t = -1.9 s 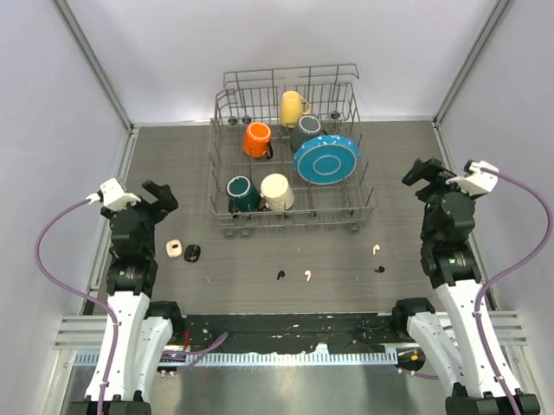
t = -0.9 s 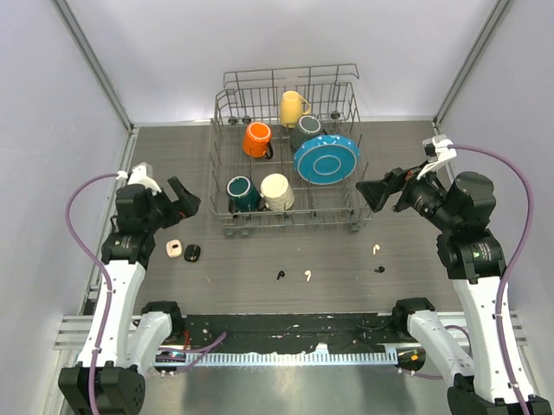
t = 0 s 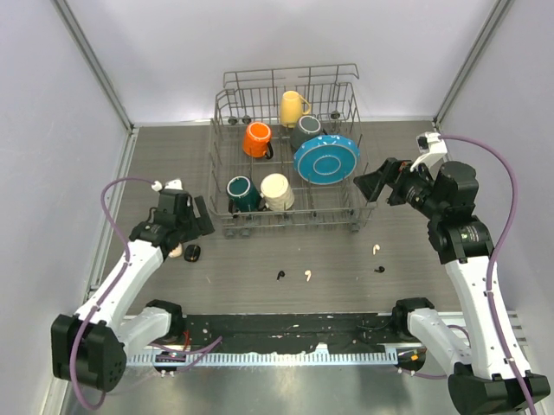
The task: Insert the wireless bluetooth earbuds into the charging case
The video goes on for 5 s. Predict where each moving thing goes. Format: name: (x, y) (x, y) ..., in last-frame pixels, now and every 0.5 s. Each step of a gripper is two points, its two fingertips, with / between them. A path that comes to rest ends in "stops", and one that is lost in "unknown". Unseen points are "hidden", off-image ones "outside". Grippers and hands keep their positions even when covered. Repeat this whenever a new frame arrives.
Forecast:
robot's left gripper: (183, 235)/(210, 226) (180, 241)/(207, 232) (178, 244)/(205, 234) (180, 244)/(205, 234) (181, 253)/(206, 244) (181, 251)/(206, 244) (183, 252)/(208, 245) (190, 255)/(207, 250) (188, 256)/(209, 248) (188, 254)/(208, 245) (190, 252)/(204, 246)

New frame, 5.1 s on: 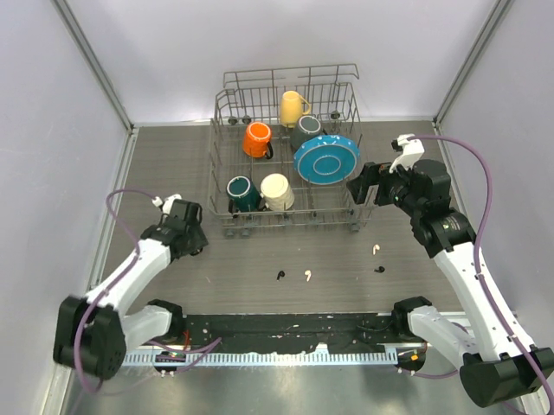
black earbud charging case: (196, 247) (179, 216) (207, 202) (226, 199) (230, 196) (230, 196) (230, 196) (230, 196) (230, 196) (233, 195) (250, 185)
robot's left gripper: (187, 248)/(201, 242) (172, 217)/(184, 208) (203, 202)/(209, 192) (225, 200)/(232, 191) (229, 195)/(235, 186) (229, 196)/(235, 186) (230, 196)/(235, 186) (230, 195)/(235, 186) (230, 196)/(234, 186) (230, 197)/(235, 188) (220, 194)/(239, 186)
robot's right gripper: (349, 184)/(378, 179) (332, 185)/(355, 179) (272, 217)/(291, 203) (247, 218)/(264, 204) (239, 213)/(254, 200) (230, 205)/(243, 194) (228, 204)/(240, 194) (230, 200)/(236, 196) (228, 199)/(237, 193) (230, 200)/(236, 195) (252, 185)/(257, 182)

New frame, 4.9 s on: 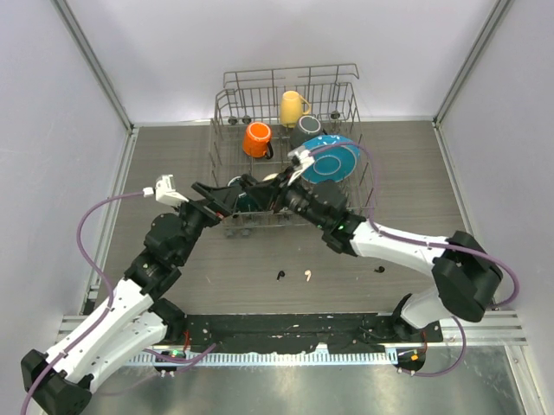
black earbud charging case: (248, 183) (274, 202) (285, 212) (285, 212) (285, 210) (286, 207) stops
robot's left gripper: (221, 195)/(238, 185) (249, 196)/(267, 210) (276, 208)/(281, 222) (282, 213)/(285, 224) (284, 212)/(285, 216) (284, 210)/(286, 214) (281, 205)/(283, 208) stops
robot's right gripper: (247, 188)/(253, 184) (283, 203)/(285, 198) (288, 220)/(289, 215) (288, 217)/(289, 213) (288, 218)/(288, 213) (287, 218)/(290, 207) (299, 198)/(311, 187) (302, 192)/(312, 200) (294, 189)/(296, 205) (283, 198)/(286, 213) (283, 201)/(284, 213)

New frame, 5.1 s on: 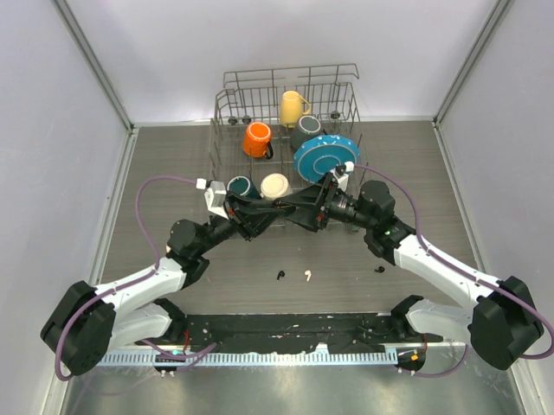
robot's left gripper: (279, 204)/(282, 209) (280, 205)/(283, 210) (282, 205)/(286, 213) (290, 212)/(293, 221) (280, 206)/(284, 216) (281, 206)/(284, 213) (286, 204)/(290, 212) (287, 206)/(291, 216) (284, 208)/(288, 219) stops

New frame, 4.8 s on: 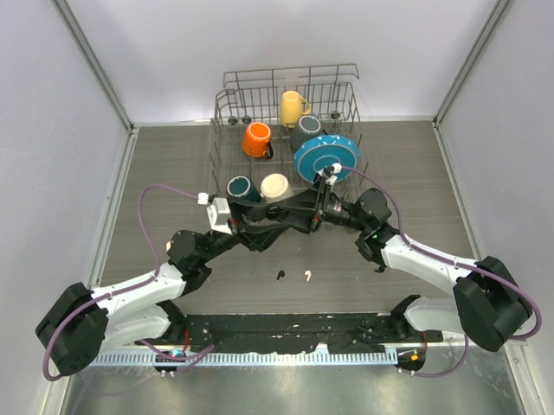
black earbud charging case: (277, 212) (277, 210) (277, 210) (277, 210) (278, 211) (281, 215) (276, 215) (259, 206) (263, 219) (277, 223) (282, 223)
robot's left gripper: (282, 207)/(289, 223) (283, 208)/(286, 216) (284, 207)/(289, 219) (284, 206)/(289, 218) (285, 207)/(289, 215) (289, 211)/(292, 218) (288, 217)/(292, 224) (266, 198)/(271, 207) (269, 217)/(273, 225) (286, 222)/(288, 229) (290, 223)/(292, 231)
robot's right gripper: (279, 204)/(276, 216) (279, 204)/(276, 215) (279, 204)/(276, 215) (279, 204)/(276, 215) (279, 205)/(276, 216) (277, 206)/(278, 218) (292, 207)/(304, 214) (301, 196)/(309, 211) (319, 199)/(330, 200) (302, 220)/(315, 214) (295, 220)/(307, 213)

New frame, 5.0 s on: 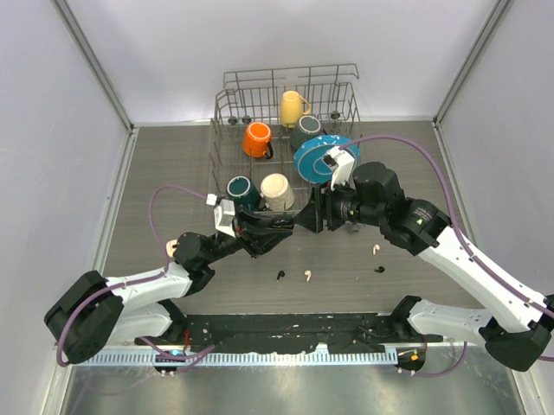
black earbud charging case: (282, 223) (282, 224) (282, 224) (283, 225) (282, 223) (280, 217) (280, 217) (280, 217) (281, 218) (279, 217) (268, 220)
robot's left gripper: (290, 223)/(292, 231) (290, 223)/(292, 231) (291, 223)/(293, 230) (291, 228)/(293, 236) (288, 225)/(290, 233) (288, 217)/(291, 226) (288, 217)/(291, 226) (288, 217)/(291, 226) (289, 218)/(292, 226) (289, 218)/(292, 226) (275, 222)/(278, 230)
robot's right gripper: (295, 220)/(307, 213) (289, 225)/(301, 218) (286, 225)/(297, 220) (285, 213)/(298, 210) (287, 208)/(302, 206) (283, 222)/(295, 224) (276, 218)/(282, 221) (277, 218)/(282, 221) (278, 219)/(284, 221) (280, 220)/(292, 221) (304, 215)/(322, 217)

